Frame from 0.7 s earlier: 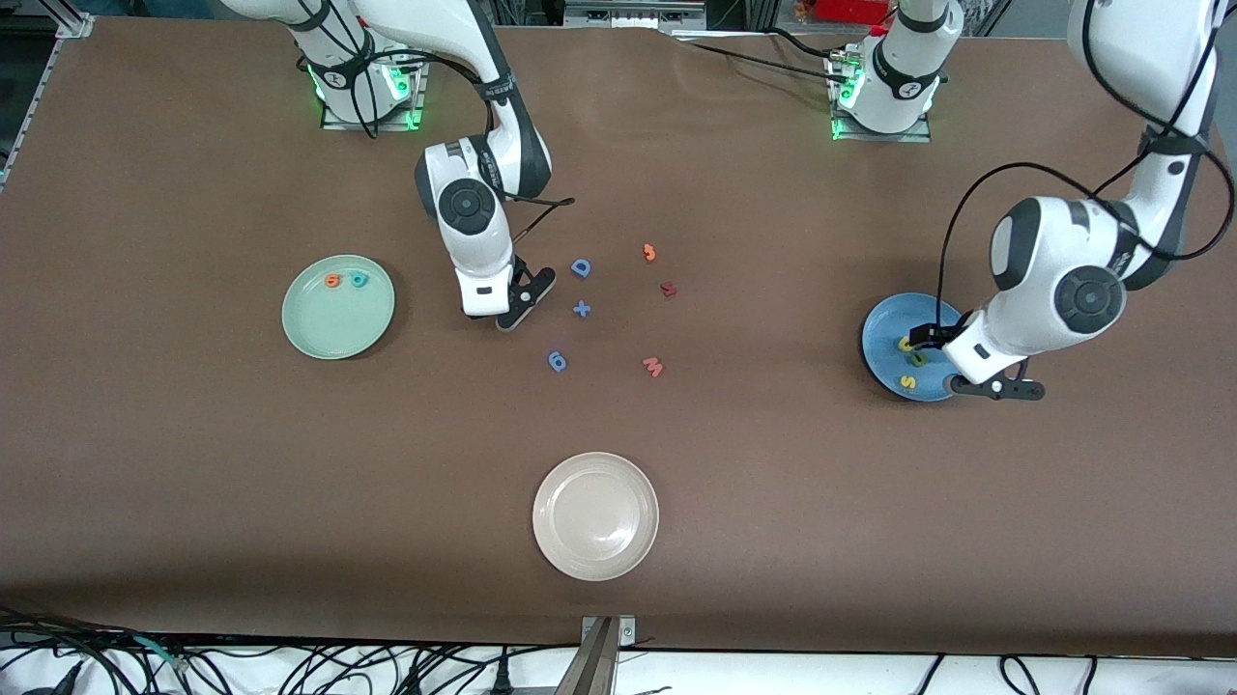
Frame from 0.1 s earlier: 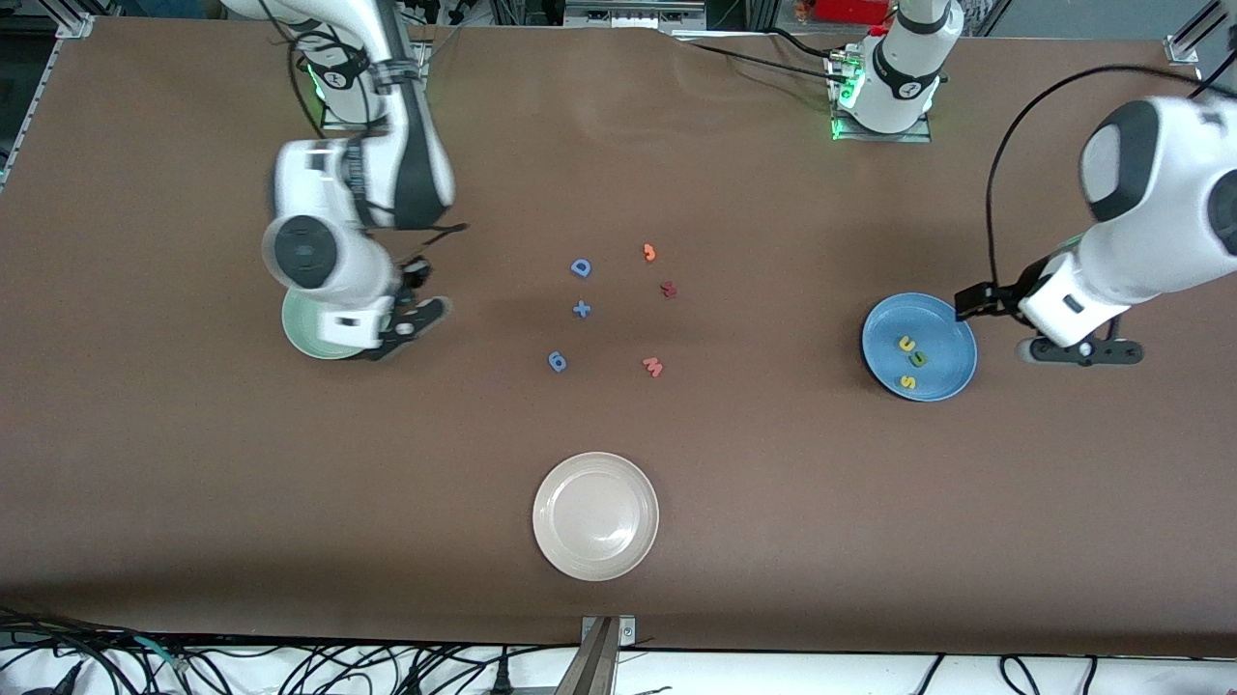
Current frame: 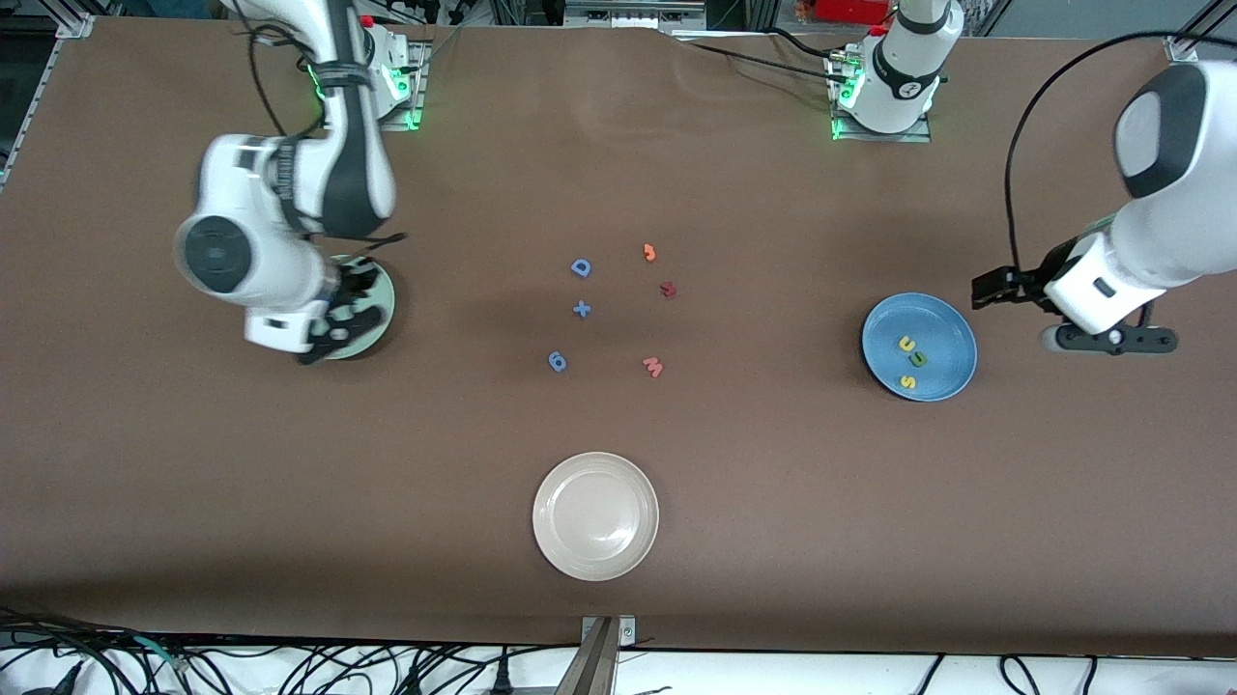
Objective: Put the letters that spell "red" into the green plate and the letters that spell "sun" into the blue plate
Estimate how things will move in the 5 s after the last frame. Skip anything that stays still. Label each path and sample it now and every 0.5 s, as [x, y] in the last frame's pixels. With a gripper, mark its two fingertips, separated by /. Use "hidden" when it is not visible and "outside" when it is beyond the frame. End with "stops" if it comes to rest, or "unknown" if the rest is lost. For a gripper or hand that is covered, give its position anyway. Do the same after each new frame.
robot's left gripper: [976, 301]/[1042, 304] [1010, 270]/[1085, 274] [1039, 254]/[1119, 259] [1055, 252]/[1136, 258] stops
robot's right gripper: [351, 299]/[360, 293] [292, 304]/[302, 302] [331, 322]/[341, 321] [311, 323]/[345, 320] [230, 292]/[280, 289] [189, 270]/[243, 273] [184, 270]/[239, 279] [160, 259]/[217, 265] [129, 274]/[190, 277] [138, 280]/[202, 278] [112, 284]/[185, 284]

